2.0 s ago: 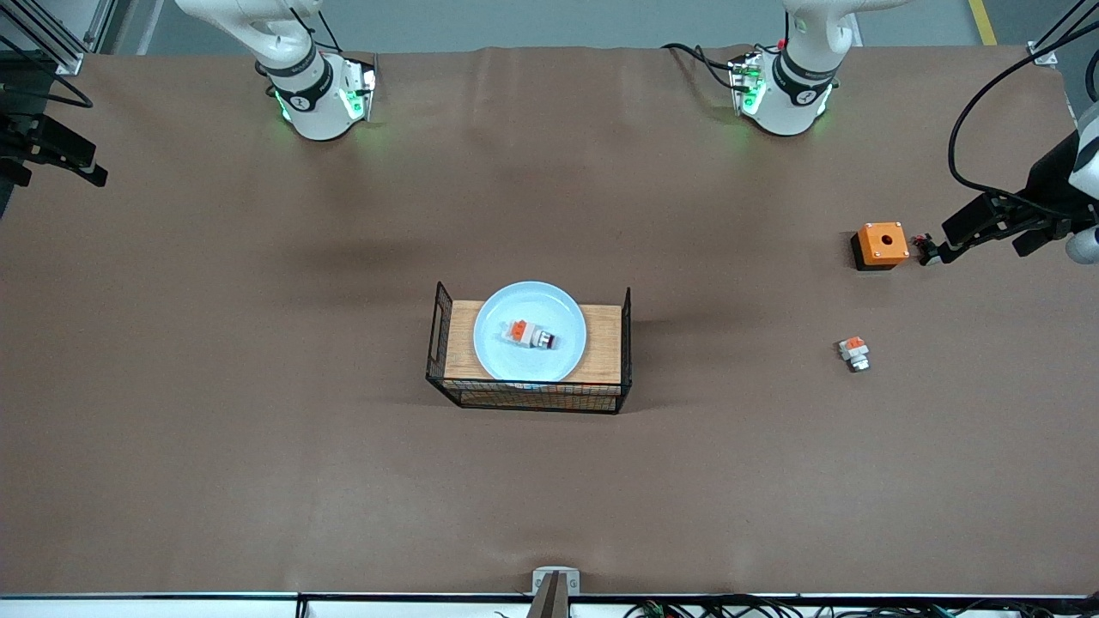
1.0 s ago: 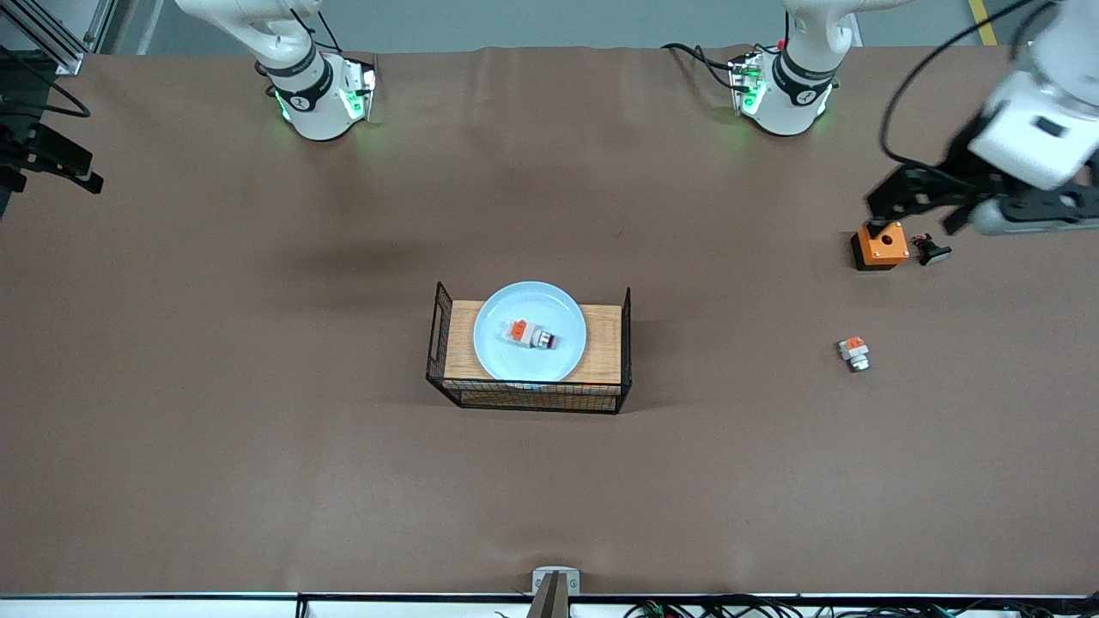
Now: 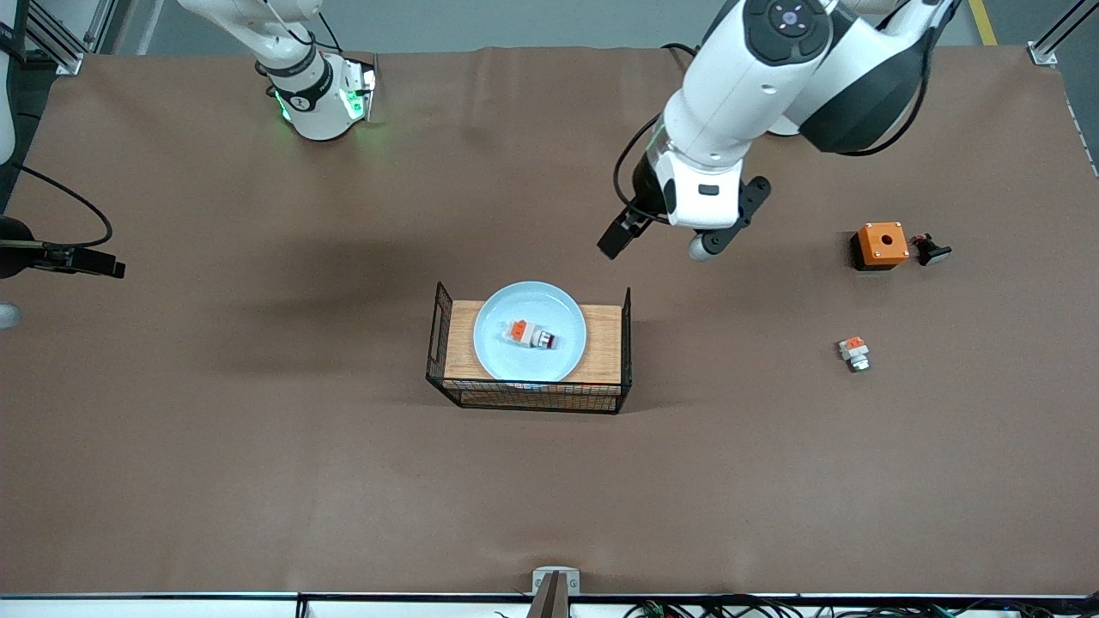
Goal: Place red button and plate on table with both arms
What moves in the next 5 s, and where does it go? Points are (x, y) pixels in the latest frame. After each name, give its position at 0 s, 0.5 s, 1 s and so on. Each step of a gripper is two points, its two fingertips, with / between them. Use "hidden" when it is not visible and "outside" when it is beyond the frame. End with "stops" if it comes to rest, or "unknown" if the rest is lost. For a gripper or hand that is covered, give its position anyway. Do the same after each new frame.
red push button with white body: (531, 335) (531, 335) (531, 335) (531, 335) (531, 335) (531, 335) (531, 335) (531, 335) (533, 332) (566, 309) (635, 282)
robot's left gripper: (608, 253)/(645, 213) (582, 286)/(594, 232) (565, 323)/(565, 269) (543, 338)/(550, 287) (533, 356)/(545, 309) (525, 359)/(539, 314) (520, 354)/(535, 311) (522, 346)/(530, 325) (523, 347)/(530, 327) (557, 323)/(565, 300) (630, 297)/(641, 274)
robot's right gripper: (61, 265)/(120, 271) (96, 257)/(150, 282) (143, 249)/(189, 286) (163, 245)/(205, 288) (179, 243)/(218, 288) (179, 243)/(218, 288) (184, 242)/(222, 288) (194, 242)/(230, 290) (264, 231)/(292, 283) (360, 217)/(379, 271) (450, 221)/(460, 273)

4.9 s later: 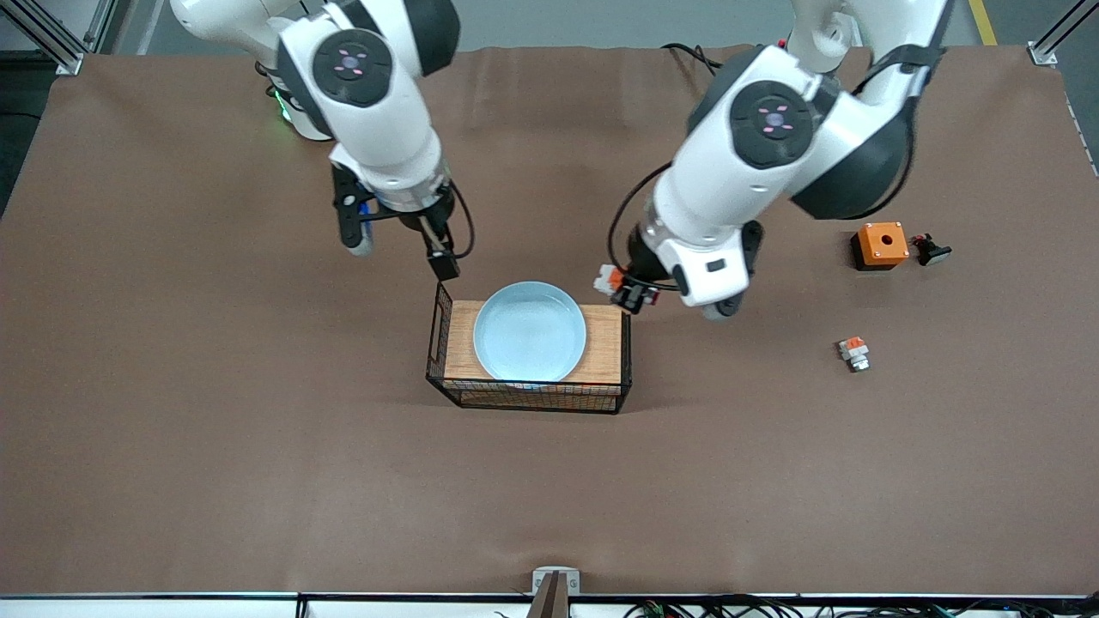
red push button with white body: (625, 285) (722, 252) (806, 232) (852, 230) (862, 250) (836, 284) (810, 307) (790, 325) (773, 340) stops
light blue plate: (531, 333) (531, 333) (531, 333) (531, 333) (531, 333) (531, 333) (531, 330) (532, 326) (528, 319) (484, 288) (376, 305)
robot's left gripper: (621, 299)/(631, 276) (713, 266)/(729, 246) (797, 234)/(819, 221) (837, 231)/(861, 223) (851, 244)/(877, 242) (821, 282)/(844, 280) (792, 314)/(813, 313) (763, 337)/(782, 338) (765, 337)/(785, 339) (761, 338)/(790, 341) (795, 340)/(845, 342)
robot's right gripper: (442, 219)/(453, 272) (496, 243)/(502, 291) (511, 256)/(516, 302) (523, 260)/(528, 304) (529, 267)/(533, 307) (536, 271)/(540, 296) (541, 285)/(541, 286) (538, 283)/(538, 284) (524, 265)/(524, 266) (469, 228)/(470, 230) (328, 257)/(330, 258)

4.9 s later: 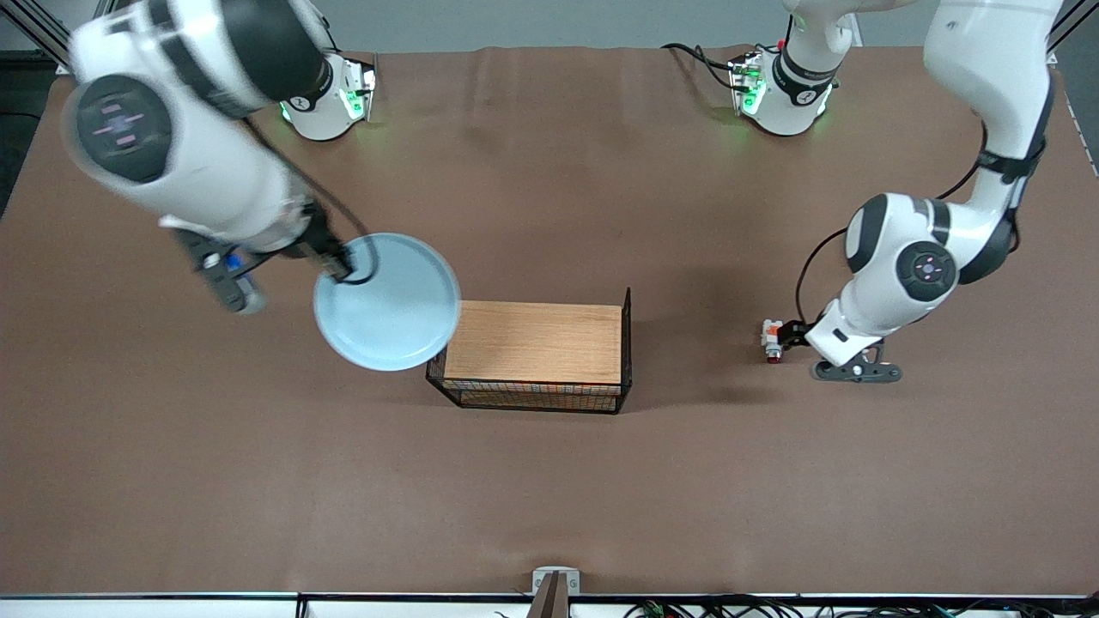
light blue plate: (386, 302) (287, 328) (188, 353) (192, 358) (206, 363) (221, 366) stops
robot's left gripper: (789, 343)/(838, 345) (868, 322)/(925, 319) (912, 290)/(974, 286) (918, 269)/(982, 265) (938, 245)/(1006, 241) (967, 215)/(1041, 210) (969, 207)/(1044, 202) (966, 207)/(1041, 202) stops
robot's right gripper: (347, 251)/(348, 253) (202, 297)/(203, 298) (134, 338)/(136, 338) (132, 350)/(133, 351) (165, 359)/(166, 360) (180, 359)/(182, 359) (161, 369)/(186, 372) (138, 357)/(179, 359) (119, 300)/(175, 308) (102, 270)/(163, 278) (73, 253)/(135, 260)

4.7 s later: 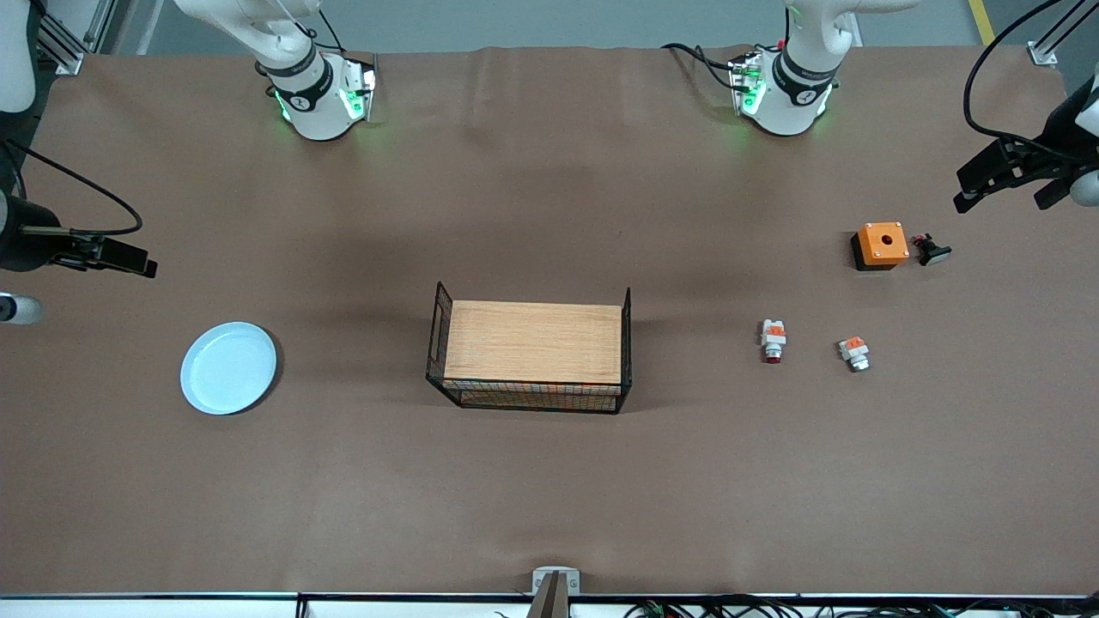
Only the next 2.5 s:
robot's right gripper: (90, 264)/(152, 270) (70, 251)/(133, 257) (64, 245)/(128, 252) (36, 232)/(104, 240) (25, 205)/(95, 213) (33, 203)/(102, 209)

